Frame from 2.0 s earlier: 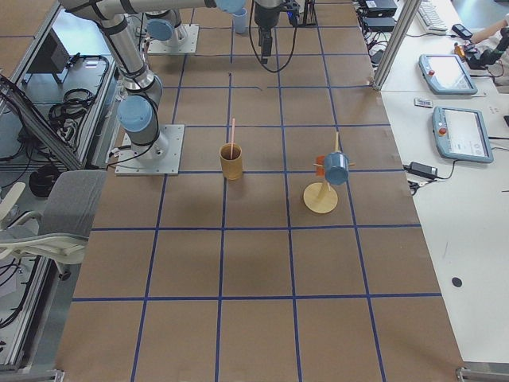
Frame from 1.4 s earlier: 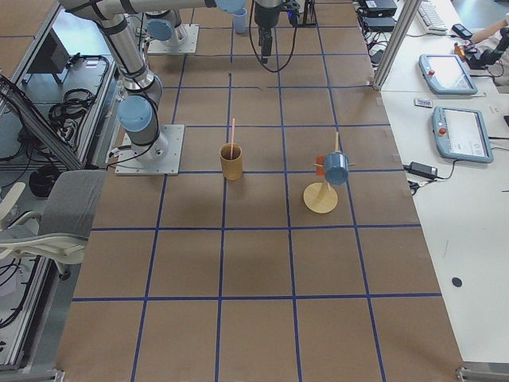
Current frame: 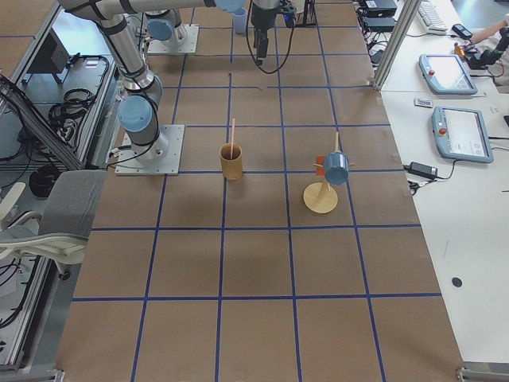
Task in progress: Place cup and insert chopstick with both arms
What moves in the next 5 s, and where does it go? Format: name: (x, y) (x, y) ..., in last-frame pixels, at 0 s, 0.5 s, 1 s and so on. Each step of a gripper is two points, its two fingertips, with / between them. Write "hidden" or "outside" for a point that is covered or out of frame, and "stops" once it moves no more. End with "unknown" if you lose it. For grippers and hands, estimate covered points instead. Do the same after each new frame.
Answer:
pink chopstick: (232, 146) (232, 146) (232, 146) (232, 146) (232, 146) (232, 146) (232, 146) (232, 146) (232, 146) (235, 146) (244, 146)
wooden cylindrical holder: (231, 162) (231, 162) (231, 162) (231, 162) (231, 162) (231, 162) (231, 162) (231, 162) (231, 162) (237, 160) (253, 155)
robot's left gripper: outside outside outside outside outside outside outside/(252, 5) (252, 1)/(250, 11) (244, 9)/(244, 19) (239, 15)/(239, 25) (239, 20)/(239, 23)
robot's right gripper: (257, 50)/(259, 65) (258, 50)/(259, 65) (258, 51)/(259, 66) (260, 62)/(257, 77) (259, 87)/(250, 101) (245, 108)/(234, 121) (234, 122)/(226, 131) (231, 126)/(226, 132) (232, 125)/(227, 131) stops

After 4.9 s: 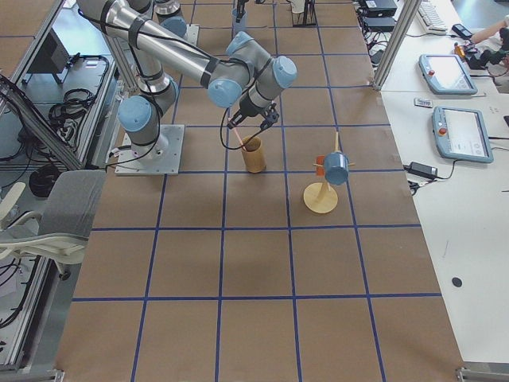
pink chopstick: (243, 146) (245, 146) (246, 139) (247, 126) (249, 113) (257, 97) (266, 85) (275, 76) (284, 68) hidden hidden
light blue cup: (239, 21) (239, 21) hidden hidden hidden (295, 64) (298, 68) (302, 72) (306, 76) stops
robot's left gripper: (238, 20)/(238, 23) (240, 19)/(240, 19) (250, 13)/(250, 14) (262, 29)/(263, 29) (275, 50)/(276, 51) (291, 58)/(292, 58) (312, 64)/(312, 64) (313, 69)/(313, 69) (311, 72)/(313, 73) (308, 61)/(322, 67) (298, 32)/(309, 40)
robot's right gripper: (230, 127)/(229, 128) (231, 124)/(230, 125) (229, 120)/(227, 121) (229, 110)/(228, 111) (235, 90)/(234, 91) (245, 73)/(243, 74) (253, 58)/(251, 60) (265, 47)/(263, 49) (280, 37)/(278, 38) (291, 28)/(289, 28) (304, 19)/(302, 20)

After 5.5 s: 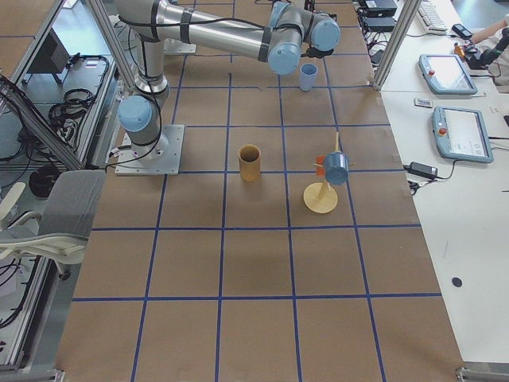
robot's left gripper: (271, 2)/(275, 12) outside/(260, 7) outside outside stops
robot's right gripper: (316, 18)/(313, 18) (321, 19)/(318, 19) (322, 25)/(320, 24) (322, 27)/(320, 27) (321, 30)/(319, 29) (323, 30)/(316, 29) (330, 29)/(308, 30) (324, 33)/(301, 37) (296, 48)/(278, 58) (271, 59)/(263, 72) (273, 60)/(270, 74)

